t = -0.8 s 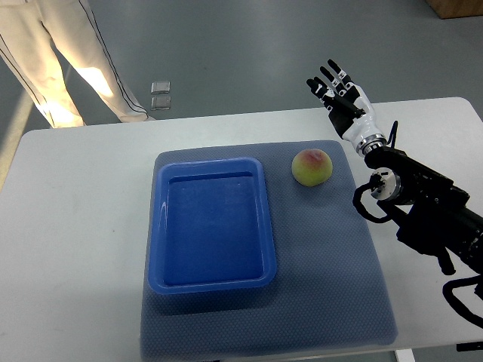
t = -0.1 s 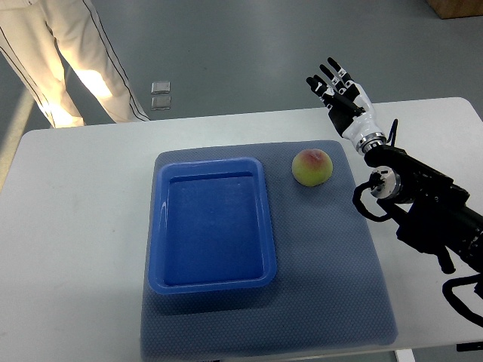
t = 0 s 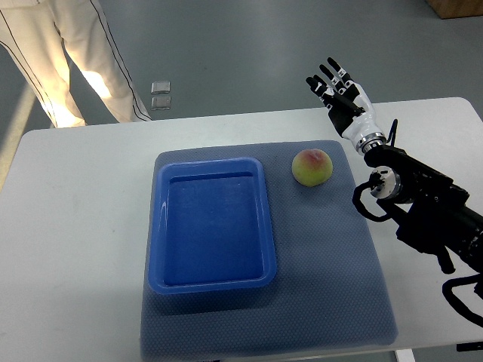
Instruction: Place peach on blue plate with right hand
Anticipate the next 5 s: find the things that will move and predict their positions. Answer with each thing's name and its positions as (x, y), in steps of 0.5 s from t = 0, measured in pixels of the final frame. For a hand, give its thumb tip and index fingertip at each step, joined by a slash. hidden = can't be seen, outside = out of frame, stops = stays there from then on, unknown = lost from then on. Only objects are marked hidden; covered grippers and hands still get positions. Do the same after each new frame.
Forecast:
white and black robot hand: (321, 93)/(329, 59) (321, 93)/(330, 59) (318, 89)/(327, 54) (317, 84)/(324, 46) (308, 85)/(314, 42) (283, 107)/(281, 58) (305, 141)/(274, 104) (319, 166)/(271, 137) (320, 177)/(273, 148) (319, 186)/(274, 157) (316, 189)/(277, 164)

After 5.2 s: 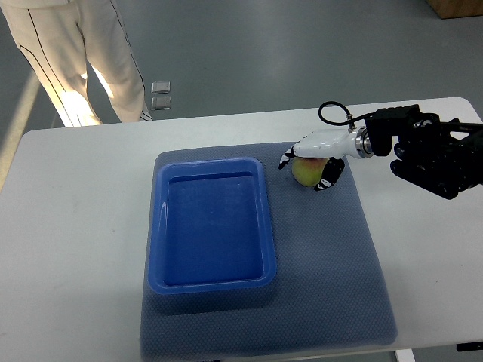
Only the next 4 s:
yellow-red peach: (312, 167) (310, 169) (303, 154) (247, 146) (210, 178) (217, 201) (214, 202) (211, 206) (211, 206)
white and black robot hand: (315, 189)/(280, 167) (311, 187)/(288, 173) (304, 173)/(282, 158) (251, 165)/(225, 153) (216, 196)/(187, 184) (223, 219)/(191, 204) (226, 216)/(174, 186) (235, 168)/(197, 120) (282, 103)/(287, 58)

